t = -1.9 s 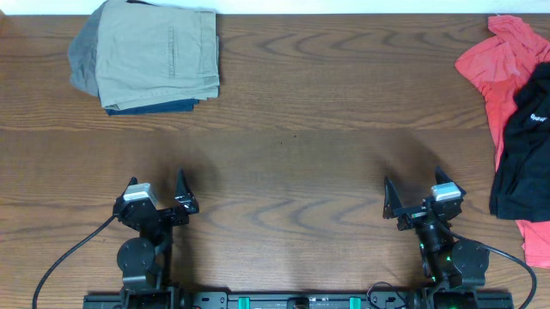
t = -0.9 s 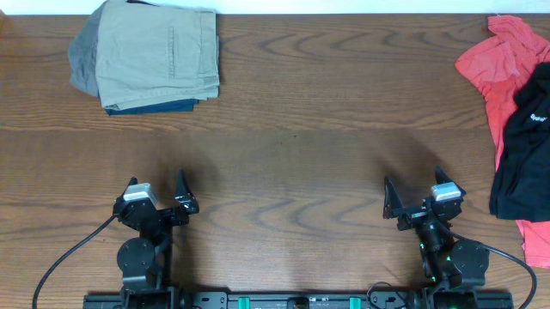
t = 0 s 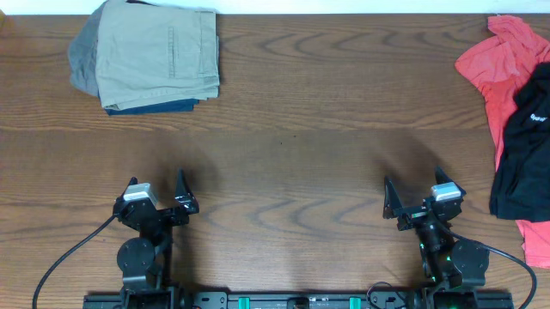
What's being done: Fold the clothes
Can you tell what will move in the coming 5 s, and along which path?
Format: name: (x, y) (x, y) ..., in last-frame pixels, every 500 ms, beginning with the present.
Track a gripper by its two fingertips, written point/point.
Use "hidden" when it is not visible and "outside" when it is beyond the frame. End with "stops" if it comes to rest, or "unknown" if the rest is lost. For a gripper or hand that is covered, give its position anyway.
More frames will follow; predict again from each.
right gripper: (387, 177)/(438, 167) (380, 179)/(428, 163) (364, 206)/(396, 171) (426, 112)/(471, 106) (493, 61)/(530, 46) (522, 79)/(547, 62) (527, 89)/(548, 71) (528, 94)/(547, 75) (531, 93)/(546, 79) (535, 91)/(544, 84) (541, 79)/(546, 74)

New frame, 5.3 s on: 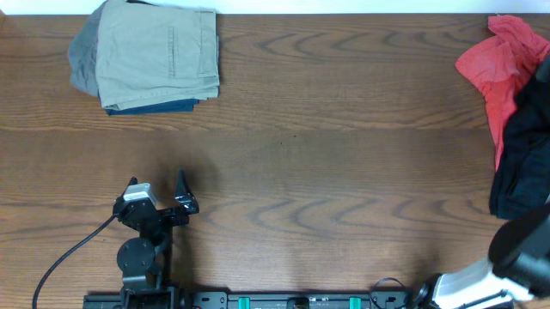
black T-shirt with white logo: (528, 147) (468, 82) (412, 97) (355, 111) (309, 123) (309, 123) (309, 123) (309, 123) (316, 118) (335, 103) (339, 99)
right gripper: (545, 67)/(548, 63) (380, 39)/(385, 33) (374, 70)/(378, 57) (369, 101)/(370, 80) (366, 127)/(366, 101) (373, 136)/(376, 110) (381, 145)/(385, 119) (388, 146)/(390, 132) (396, 118)/(396, 112) (403, 79)/(405, 57) (430, 86)/(437, 58)

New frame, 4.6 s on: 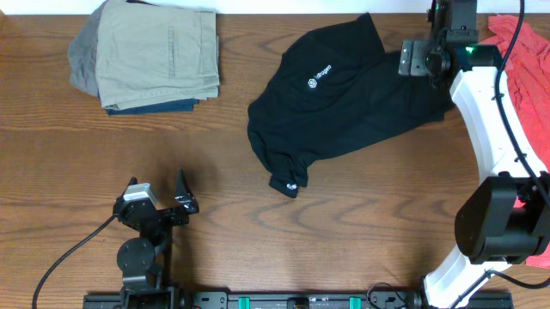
black T-shirt with white logo: (339, 99) (339, 99) (339, 99) (339, 99) (339, 99) (341, 101) (345, 106) (352, 113) stops
right gripper: (405, 72)/(407, 45) (437, 89)/(444, 62) (438, 118)/(444, 94) (437, 115)/(443, 98) (438, 111)/(441, 103) (449, 111)/(452, 105) (463, 115)/(464, 105) (473, 127)/(468, 101) (465, 140)/(456, 116) (464, 178)/(448, 153) (461, 183)/(449, 164)

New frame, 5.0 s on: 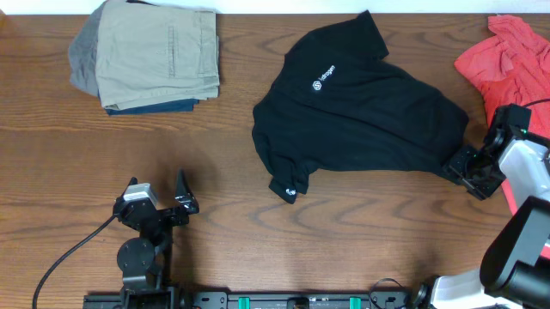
left gripper: (133, 178)/(181, 170) (133, 178)/(181, 170) (133, 178)/(181, 170) (133, 178)/(181, 170) (133, 178)/(181, 170) (137, 177)/(184, 170) (156, 175)/(199, 170) (188, 172)/(227, 172) (245, 159)/(268, 174) (271, 152)/(283, 174) (273, 159)/(280, 174)
right gripper: (461, 183)/(449, 164) (452, 174)/(449, 168) (463, 165)/(460, 159) (474, 156)/(471, 150) (480, 152)/(477, 146) (477, 156)/(475, 150) (471, 164)/(468, 158) stops

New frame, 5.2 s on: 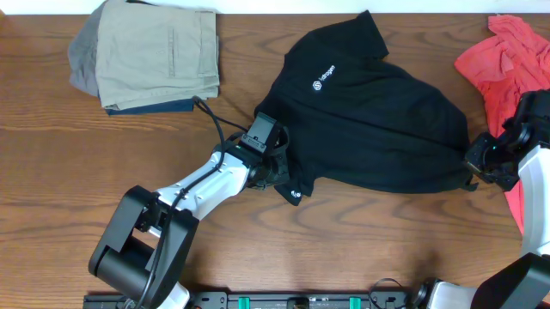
black T-shirt with white logo: (356, 120) (350, 125) (337, 135) (324, 146) (316, 152) (305, 156) (293, 158) (288, 160) stops
left gripper: (275, 168)/(278, 174) (251, 177)/(253, 183) (234, 187)/(237, 193) (219, 196)/(221, 202) (210, 201)/(212, 207) (197, 200)/(200, 206) (183, 200)/(186, 206) (178, 201)/(180, 207) stops
right gripper: (470, 164)/(467, 158) (469, 165)/(466, 159) (464, 175)/(456, 162) (458, 185)/(444, 165) (438, 205)/(420, 184) (418, 211)/(402, 194) (391, 211)/(377, 197) (379, 215)/(369, 202) (382, 216)/(376, 206) (382, 218)/(377, 211) (387, 214)/(384, 209)

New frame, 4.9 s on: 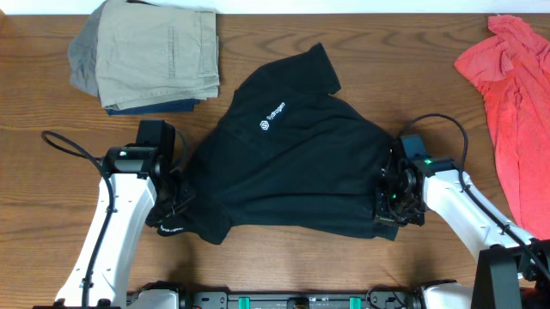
black T-shirt with white logo: (287, 160) (284, 161) (288, 172) (288, 182) stops
left gripper: (178, 201)/(180, 207) (174, 210)/(176, 216) (174, 219)/(176, 226) (174, 226)/(175, 232) (174, 227)/(175, 233) (174, 226)/(176, 232) (175, 223)/(177, 229) (176, 221)/(178, 227) (177, 219)/(178, 225) stops
right gripper: (382, 220)/(378, 215) (402, 200)/(400, 195) (416, 214)/(414, 208) (418, 225)/(420, 206) (413, 223)/(410, 197) (400, 239)/(398, 215) (383, 191)/(383, 163) (386, 177)/(382, 155) (389, 163)/(381, 147) (399, 158)/(383, 144) (413, 167)/(386, 151)

